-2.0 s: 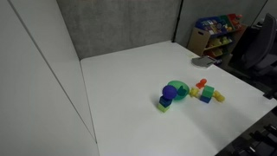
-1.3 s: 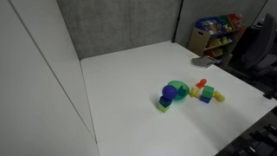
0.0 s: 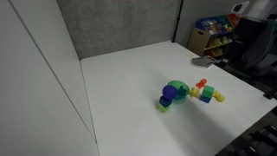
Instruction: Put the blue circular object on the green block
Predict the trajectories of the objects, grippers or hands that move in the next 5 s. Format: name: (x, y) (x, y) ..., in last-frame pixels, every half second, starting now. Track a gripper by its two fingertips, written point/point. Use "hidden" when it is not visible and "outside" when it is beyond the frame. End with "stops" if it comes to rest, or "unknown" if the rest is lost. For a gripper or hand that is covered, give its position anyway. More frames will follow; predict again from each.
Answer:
blue spiky ball: (169, 92) (169, 92) (169, 92) (169, 92) (169, 92) (173, 89) (180, 82) (187, 75) (202, 71) (211, 72) (214, 72)
gripper: (226, 61)/(222, 67) (202, 69)/(197, 76) (187, 78)/(182, 85) (180, 84)/(174, 92) (177, 88)/(171, 96) (175, 90)/(170, 97) (174, 85)/(169, 90) (188, 74)/(183, 79) (211, 69)/(204, 73) (222, 72)/(212, 74) (221, 73)/(211, 74)

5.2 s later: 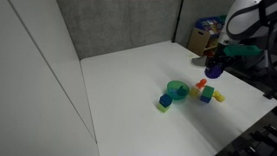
blue spiky ball: (213, 71) (216, 75) (219, 78) (217, 80) (215, 82) (213, 83) (212, 84) (212, 84) (211, 84) (207, 84) (197, 86)
gripper: (220, 73)/(209, 74) (223, 78)/(211, 77) (226, 81)/(214, 78) (223, 85)/(211, 81) (220, 87)/(209, 82) (218, 88)/(207, 83) (216, 88)/(206, 83) (217, 89)/(205, 82) (218, 87)/(204, 80) (215, 83)/(202, 75) (211, 79)/(197, 72)

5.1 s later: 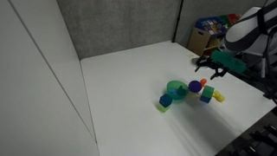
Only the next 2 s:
blue spiky ball: (195, 86) (198, 113) (202, 138) (200, 151) (192, 146)
gripper: (210, 79)/(196, 72) (214, 82)/(198, 78) (223, 83)/(208, 82) (232, 74)/(218, 76) (244, 60)/(230, 63)

